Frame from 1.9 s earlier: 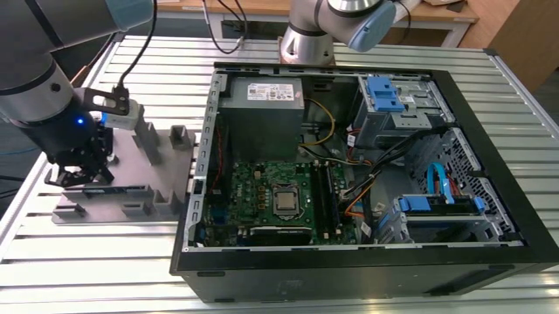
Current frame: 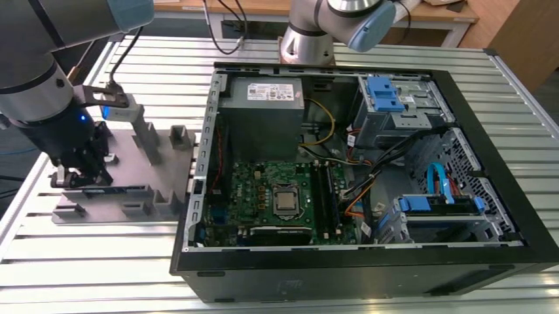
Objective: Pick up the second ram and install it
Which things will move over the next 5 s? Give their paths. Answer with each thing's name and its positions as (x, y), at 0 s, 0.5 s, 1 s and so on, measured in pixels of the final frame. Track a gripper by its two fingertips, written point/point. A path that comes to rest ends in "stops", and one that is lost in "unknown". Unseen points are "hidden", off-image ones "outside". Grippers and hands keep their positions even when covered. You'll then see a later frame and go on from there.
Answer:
gripper: (105, 183)/(105, 183) (105, 183)/(105, 183) (105, 183)/(105, 184) (107, 179)/(103, 188) (107, 177)/(102, 190) (108, 181)/(103, 194) (110, 183)/(105, 196) (111, 183)/(107, 196) (110, 187)/(108, 192) stops

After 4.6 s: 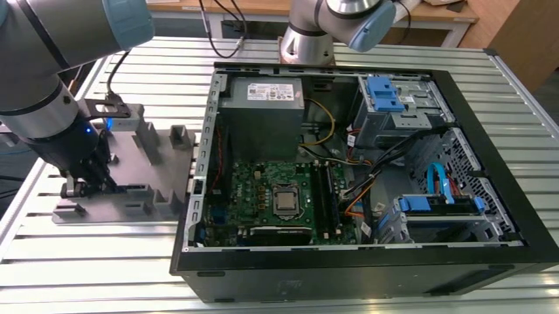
RAM stick: (106, 189) (106, 189) (105, 189) (105, 188) (104, 187) (102, 185) (99, 183) (97, 181) (96, 179) stops
gripper: (109, 188)/(109, 190) (109, 188)/(109, 190) (109, 188)/(109, 189) (109, 188)/(109, 189) (108, 186)/(107, 187) (106, 183)/(105, 185) (104, 181)/(103, 182) (102, 179)/(102, 180) (101, 177)/(100, 179) stops

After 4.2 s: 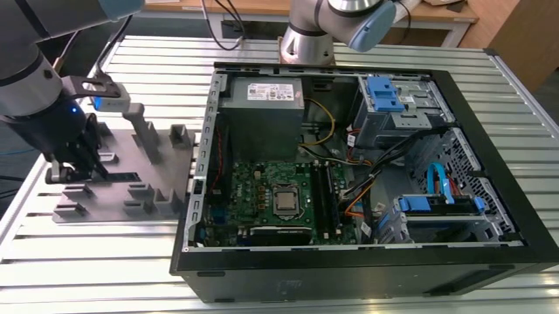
RAM stick: (95, 178) (94, 177) (93, 176) (91, 174) (90, 172) (89, 171) (87, 169) (85, 167) (83, 164) (82, 162) (80, 160)
gripper: (100, 176)/(100, 178) (99, 175)/(99, 177) (98, 174)/(98, 175) (97, 172)/(97, 174) (96, 170)/(95, 172) (94, 169)/(94, 170) (93, 167)/(92, 169) (91, 165)/(91, 167) (90, 163)/(89, 164) (88, 160)/(87, 162) (86, 158)/(85, 160)

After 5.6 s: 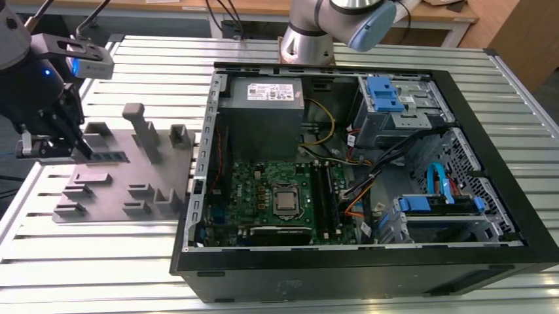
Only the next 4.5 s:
RAM stick: (78, 158) (76, 156) (74, 153) (73, 151) (72, 149) (70, 147) (68, 145) (66, 142) (63, 139) (59, 134)
gripper: (84, 156)/(84, 158) (83, 154)/(82, 156) (81, 152)/(80, 154) (79, 149)/(78, 151) (78, 147)/(77, 149) (76, 145)/(75, 147) (74, 143)/(73, 145) (72, 141)/(72, 143) (70, 138)/(69, 139) (66, 133)/(65, 135)

